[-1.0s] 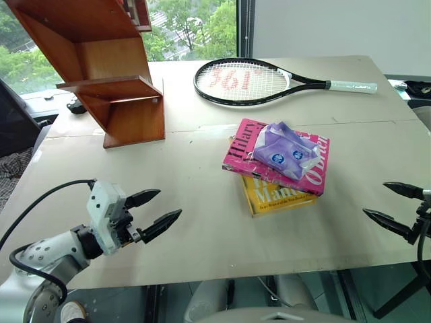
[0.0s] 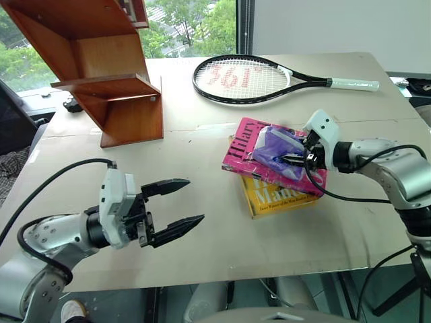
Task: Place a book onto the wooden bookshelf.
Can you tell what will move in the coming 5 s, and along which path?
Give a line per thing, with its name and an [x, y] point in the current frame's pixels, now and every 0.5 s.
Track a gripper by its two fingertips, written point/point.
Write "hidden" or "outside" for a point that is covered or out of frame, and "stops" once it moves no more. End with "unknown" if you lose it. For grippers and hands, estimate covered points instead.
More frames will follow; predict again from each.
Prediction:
purple tissue pack: [284, 152] [322, 147] [372, 162] [374, 163] [374, 163] [372, 162] [376, 164] [381, 167] [380, 166] [379, 164] [380, 161]
pink book: [276, 155] [275, 155] [273, 154] [273, 154] [271, 154] [246, 149] [249, 149] [254, 149] [250, 145] [191, 61] [148, 25]
left gripper: [191, 182]/[205, 215] [205, 173]/[219, 210] [223, 170]/[233, 210] [208, 180]/[220, 217] [186, 191]/[200, 227] [182, 192]/[199, 225] [210, 182]/[207, 189] [235, 145]/[234, 166] [230, 145]/[229, 159] [188, 59]/[187, 73] [157, 15]/[154, 30]
right gripper: [281, 156]/[279, 159] [331, 141]/[329, 145] [375, 157]/[373, 161] [361, 145]/[357, 150] [321, 157]/[321, 163] [294, 159]/[292, 165] [337, 166]/[323, 196] [336, 170]/[321, 206] [339, 172]/[321, 207] [336, 128]/[316, 164] [341, 97]/[320, 135]

